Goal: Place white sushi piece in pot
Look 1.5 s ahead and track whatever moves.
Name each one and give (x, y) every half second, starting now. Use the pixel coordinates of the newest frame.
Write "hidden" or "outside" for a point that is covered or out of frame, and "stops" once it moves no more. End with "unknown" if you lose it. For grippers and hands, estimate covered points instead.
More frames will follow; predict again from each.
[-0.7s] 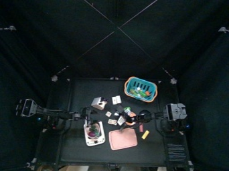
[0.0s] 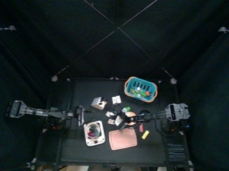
white sushi piece: (112, 114) (101, 123) (98, 125) (95, 128)
robot's left gripper: (93, 116) (87, 114) stops
robot's right gripper: (114, 117) (103, 123) (98, 128) (98, 128)

